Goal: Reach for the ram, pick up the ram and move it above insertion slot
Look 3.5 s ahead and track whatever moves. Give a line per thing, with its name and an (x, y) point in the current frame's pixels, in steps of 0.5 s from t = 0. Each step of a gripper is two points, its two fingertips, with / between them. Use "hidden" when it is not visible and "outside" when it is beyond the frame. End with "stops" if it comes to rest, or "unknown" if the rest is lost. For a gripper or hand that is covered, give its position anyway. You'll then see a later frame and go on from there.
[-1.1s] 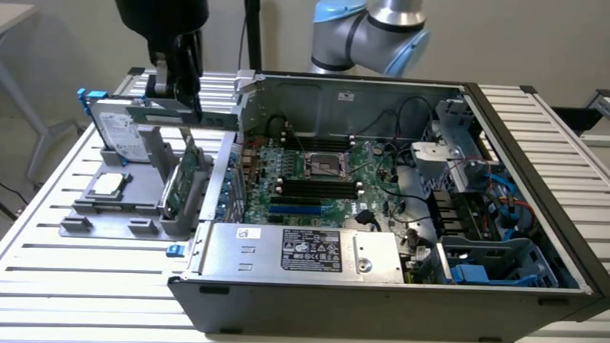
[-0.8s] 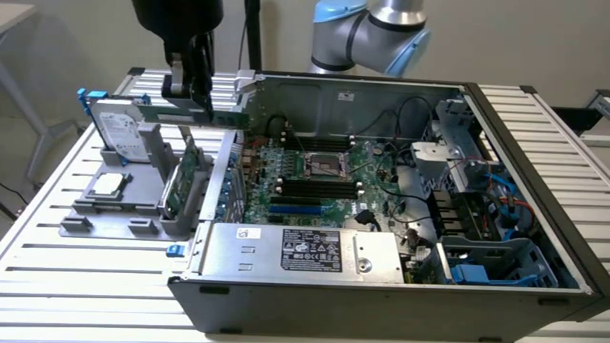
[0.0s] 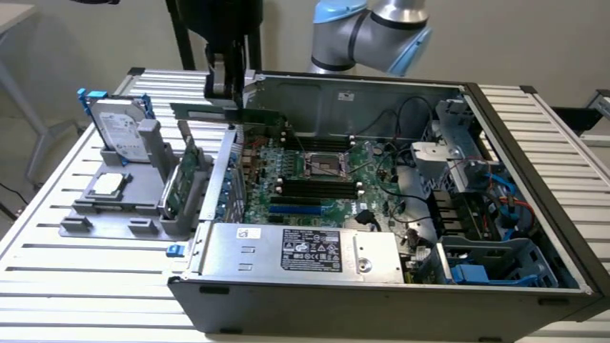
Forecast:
green RAM stick: (226, 114) (244, 113) (262, 111) (278, 109) (292, 106) (302, 103) (313, 99) (324, 95)
gripper: (241, 116)/(241, 119) (260, 115)/(260, 117) (278, 114)/(278, 116) (295, 113)/(295, 115) (306, 109)/(307, 111) (316, 104)/(316, 106) (325, 100)/(325, 102) (335, 97)/(336, 99)

